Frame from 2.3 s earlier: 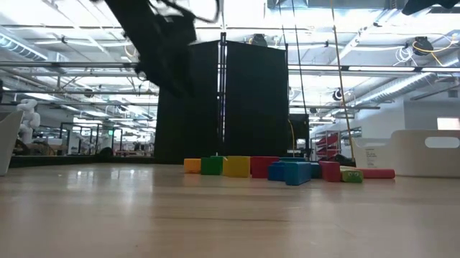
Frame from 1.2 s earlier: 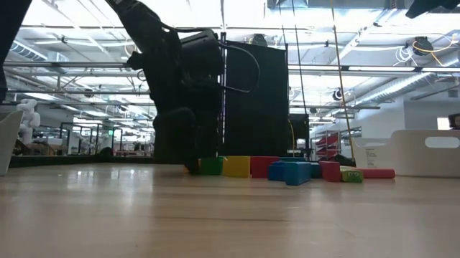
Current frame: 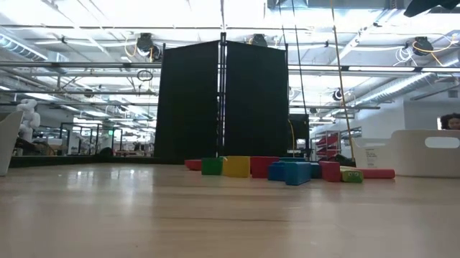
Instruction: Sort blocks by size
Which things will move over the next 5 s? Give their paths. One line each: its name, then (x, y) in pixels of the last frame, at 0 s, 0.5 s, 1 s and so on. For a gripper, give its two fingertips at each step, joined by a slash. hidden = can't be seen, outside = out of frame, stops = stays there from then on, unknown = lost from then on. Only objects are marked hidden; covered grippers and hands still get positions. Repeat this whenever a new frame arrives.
small rounded red block: (195, 165) (195, 165) (195, 165) (195, 165) (195, 165) (194, 165) (193, 164) (163, 123) hidden hidden hidden
robot's left gripper: outside outside (126, 53)/(152, 51) (171, 100)/(187, 95) (179, 145)/(195, 138) (186, 158)/(201, 153) (188, 162)/(195, 161) (154, 114)/(160, 110) outside outside (125, 75)/(147, 61)

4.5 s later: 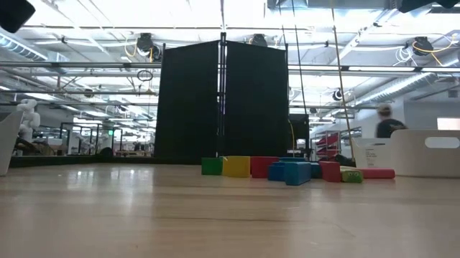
robot's left gripper: outside (125, 75)/(147, 61) (193, 128)/(209, 120) (206, 146)/(220, 141) (205, 161)/(216, 160) (206, 148)/(211, 146) (93, 69)/(92, 60) outside outside (134, 66)/(152, 42) (195, 112)/(197, 113)
robot's right gripper: (402, 8)/(400, 12) (402, 7)/(400, 12) (401, 7)/(400, 12) (402, 8)/(400, 13) (402, 13)/(401, 17) (403, 14)/(401, 18) (402, 13)/(401, 17) (402, 11)/(401, 15) (402, 9)/(401, 14) (402, 9)/(401, 14) (402, 20)/(402, 24)

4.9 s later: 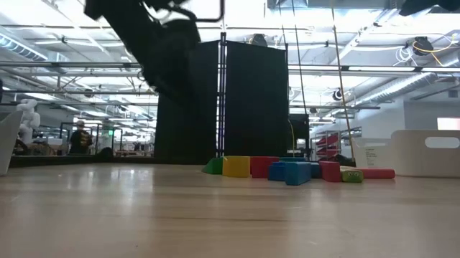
green wedge block: (213, 166) (213, 166) (213, 166) (213, 166) (210, 167) (201, 167) (147, 117) hidden hidden hidden hidden
robot's left gripper: (192, 101)/(200, 97) (219, 110)/(215, 111) (229, 113)/(218, 115) (225, 150)/(209, 158) (217, 167)/(207, 171) (212, 162)/(208, 164) (180, 108)/(175, 104) (24, 18)/(13, 6) outside (123, 41)/(139, 27) (218, 99)/(234, 94)
robot's right gripper: (402, 12)/(400, 17) (404, 37)/(403, 41) (404, 37)/(403, 41) (407, 39)/(406, 43) (410, 41)/(409, 45) (410, 41)/(409, 45) (409, 41)/(408, 44) (409, 40)/(408, 43) (409, 39)/(408, 43) (406, 36)/(405, 40) (402, 34)/(402, 38)

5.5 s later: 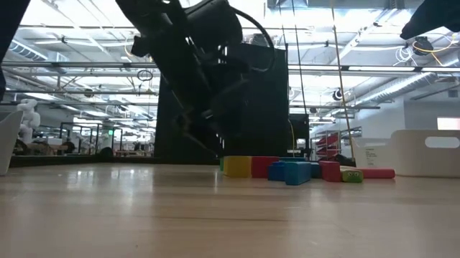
yellow rectangular block: (238, 166) (238, 166) (239, 166) (240, 166) (240, 165) (240, 165) (239, 165) (213, 125) (146, 82) (9, 44) hidden
robot's left gripper: (223, 147)/(243, 144) (228, 152)/(249, 150) (250, 138)/(265, 135) (242, 145)/(256, 147) (245, 152)/(257, 155) (239, 152)/(255, 154) (241, 161)/(244, 161) (241, 150)/(241, 150) (132, 74)/(132, 74) outside outside

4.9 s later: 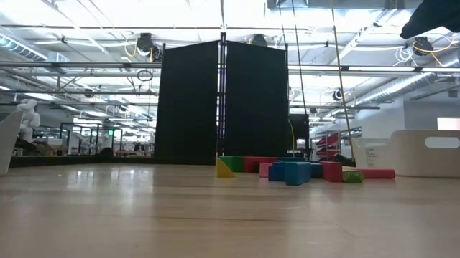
yellow triangular block: (224, 168) (224, 168) (224, 168) (224, 168) (219, 169) (214, 169) stops
robot's left gripper: outside (114, 41)/(129, 32) (194, 104)/(198, 106) (225, 137)/(228, 138) (227, 155)/(229, 157) (225, 170)/(226, 170) (242, 123)/(242, 123) (220, 45)/(220, 45) (177, 60)/(178, 58) (192, 130)/(197, 130) (210, 144)/(216, 143)

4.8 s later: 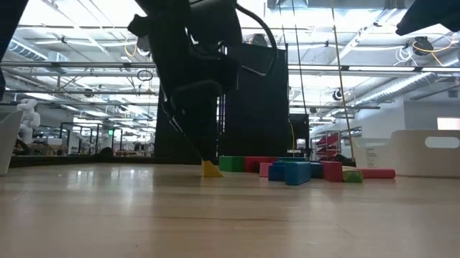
yellow triangular block: (211, 168) (211, 168) (203, 138) (121, 84) hidden hidden hidden hidden hidden hidden hidden
robot's left gripper: (201, 145)/(207, 146) (209, 156)/(215, 157) (214, 161)/(217, 162) (125, 64)/(125, 57) outside outside (27, 56)/(43, 44) (183, 75)/(194, 64) (219, 107)/(227, 102) (226, 126)/(211, 130) (232, 153)/(213, 160)
robot's right gripper: (397, 29)/(397, 34) (398, 31)/(397, 35) (398, 32)/(397, 35) (398, 33)/(398, 36) (398, 32)/(398, 36) (398, 30)/(397, 34) (397, 29)/(397, 33) (397, 29)/(397, 33) (400, 32)/(399, 36) (380, 33)/(382, 38) (372, 30)/(375, 35)

